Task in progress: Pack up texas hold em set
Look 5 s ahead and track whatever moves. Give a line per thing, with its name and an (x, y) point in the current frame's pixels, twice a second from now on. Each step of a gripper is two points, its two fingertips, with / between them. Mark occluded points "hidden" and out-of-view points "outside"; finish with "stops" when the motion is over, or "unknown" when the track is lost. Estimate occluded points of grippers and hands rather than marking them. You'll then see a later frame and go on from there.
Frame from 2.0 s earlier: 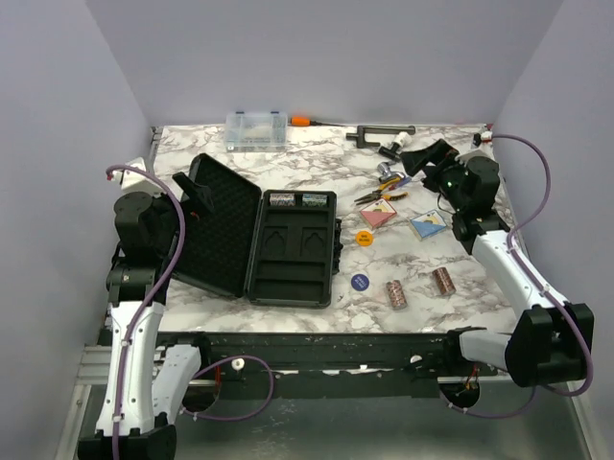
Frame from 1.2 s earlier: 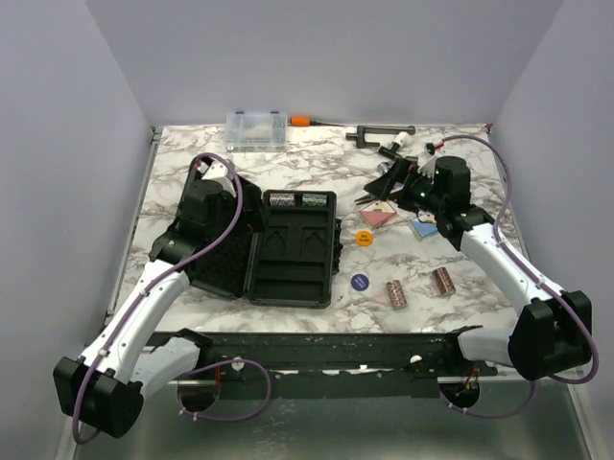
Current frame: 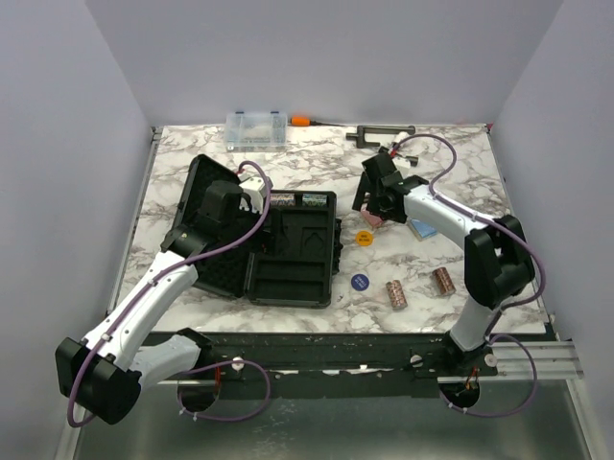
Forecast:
red card deck: (378, 214) (378, 214) (378, 214) (376, 215) (365, 213) (337, 212) (331, 210) (327, 215) (321, 223) (317, 232) (317, 235)
robot's left gripper: (264, 234)/(290, 243) (260, 234)/(286, 243) (258, 236)/(284, 244) (269, 241)/(289, 250) (283, 237)/(296, 244) (306, 224)/(320, 228) (321, 221)/(332, 223) (327, 217)/(328, 217) (319, 233)/(322, 233) (315, 242)/(318, 242) (316, 247)/(319, 247)
robot's right gripper: (360, 208)/(391, 217) (371, 205)/(397, 219) (370, 205)/(396, 218) (372, 209)/(390, 217) (364, 193)/(383, 201) (326, 200)/(345, 203) (320, 190)/(337, 193) (320, 192)/(337, 195) (334, 182)/(364, 188) (339, 193)/(370, 199) (340, 199)/(370, 204)

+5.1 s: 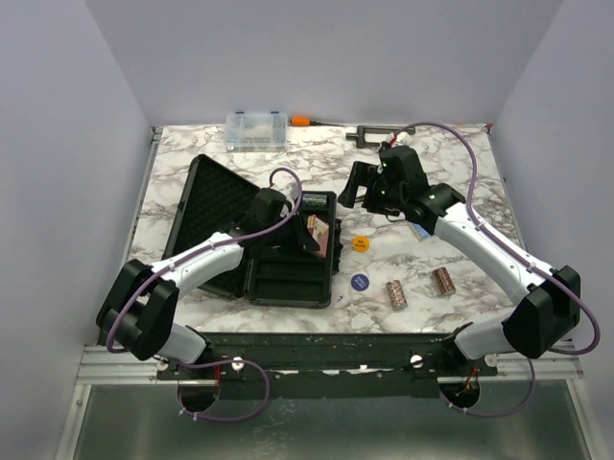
robot's left gripper: (316, 247)/(319, 247) (315, 247)/(320, 246) (296, 249)/(320, 247) (297, 235)/(306, 235) (306, 235)/(308, 235) (312, 237)/(314, 237) (310, 234)/(315, 235) (293, 234)/(298, 234) (285, 236)/(296, 237) (264, 223)/(297, 229) (239, 212)/(275, 220)
robot's right gripper: (340, 199)/(371, 204) (340, 200)/(370, 206) (339, 201)/(370, 206) (339, 202)/(369, 208) (340, 209)/(370, 214) (341, 217)/(369, 221) (338, 237)/(350, 238) (319, 241)/(329, 241) (320, 240)/(339, 240) (327, 225)/(358, 225) (366, 217)/(398, 227)

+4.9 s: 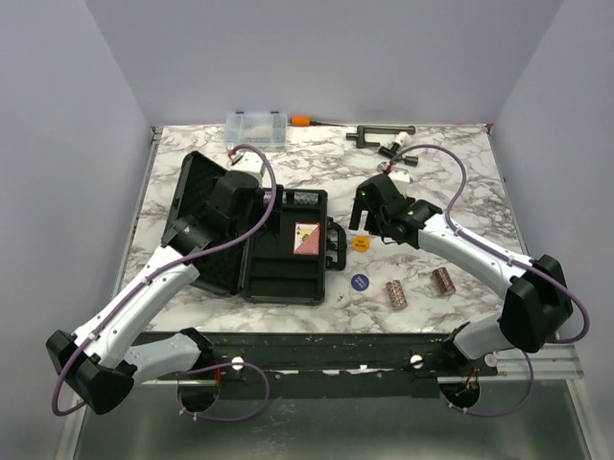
blue card deck: hidden (428, 225) (428, 225) (428, 225) (428, 225) (428, 225) (428, 225) (427, 225) (410, 228) (388, 241) (383, 243)
robot's left gripper: (241, 205)/(278, 211) (238, 214)/(272, 225) (239, 214)/(271, 225) (244, 216)/(276, 228) (247, 217)/(278, 229) (250, 219)/(281, 232) (255, 223)/(284, 236) (255, 223)/(284, 237) (255, 224)/(284, 238) (255, 225)/(284, 239) (258, 227)/(288, 242)
robot's right gripper: (357, 221)/(390, 227) (405, 213)/(431, 233) (412, 215)/(436, 235) (412, 213)/(436, 232) (406, 212)/(433, 229) (418, 212)/(441, 233) (419, 212)/(441, 233) (422, 214)/(440, 230) (405, 217)/(423, 228) (371, 233)/(398, 240) (379, 210)/(409, 222)

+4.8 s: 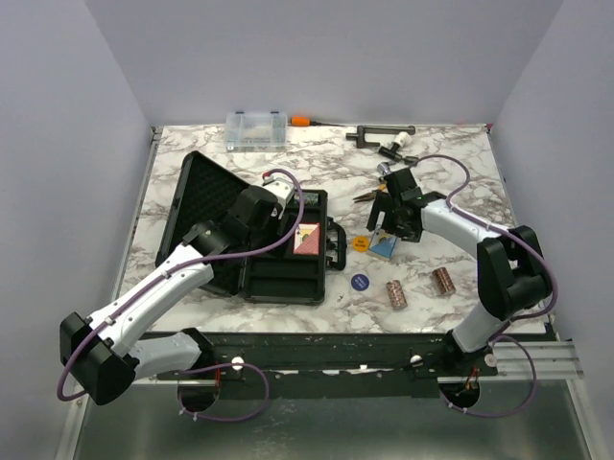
robot's left gripper: (256, 226)/(285, 240) (288, 226)/(317, 242) (350, 222)/(378, 238) (361, 232)/(388, 245) (364, 240)/(389, 253) (371, 237)/(396, 249) (371, 240)/(392, 251) (370, 240)/(392, 251) (372, 241)/(389, 250) (367, 242)/(385, 251) (343, 249)/(362, 258)
robot's right gripper: (373, 228)/(402, 237) (414, 179)/(440, 198) (448, 166)/(473, 190) (444, 171)/(469, 194) (441, 172)/(466, 196) (439, 173)/(464, 196) stops

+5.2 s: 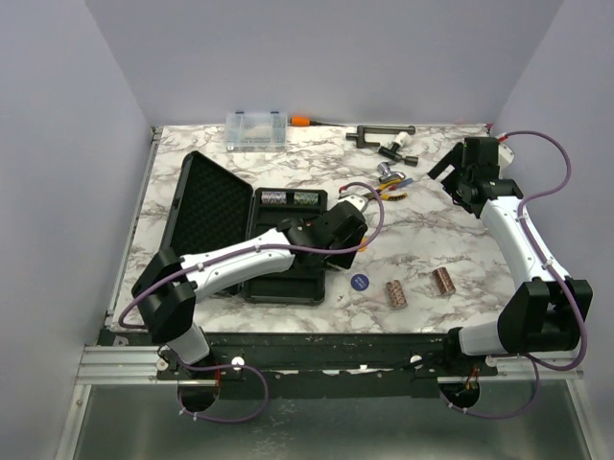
robot's left gripper: (331, 246)/(350, 255) (290, 237)/(311, 243) (244, 240)/(265, 242) (245, 235)/(265, 238) (251, 233)/(270, 238) (255, 234)/(274, 239) (257, 232)/(277, 237) (256, 234)/(276, 239) (249, 235)/(269, 239) (256, 235)/(275, 239) (260, 236)/(279, 241)

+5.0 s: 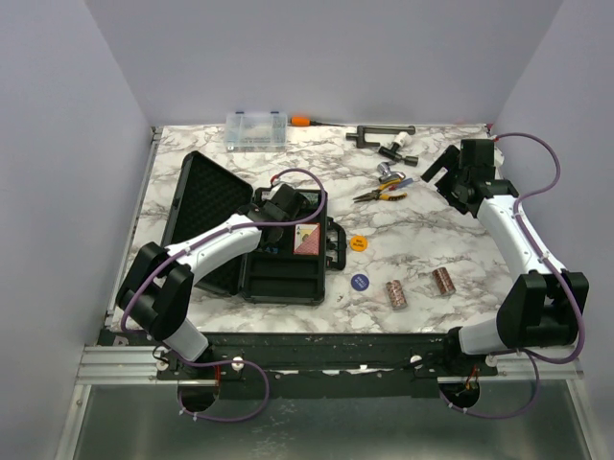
robot's left gripper: (260, 236)/(279, 241) (260, 237)/(279, 241) (260, 238)/(280, 241) (260, 239)/(279, 241) (257, 241)/(283, 244) (266, 232)/(276, 233) (269, 230)/(270, 230) (262, 231)/(263, 231) (263, 231)/(264, 231) (259, 243)/(261, 243) (261, 242)/(264, 242)

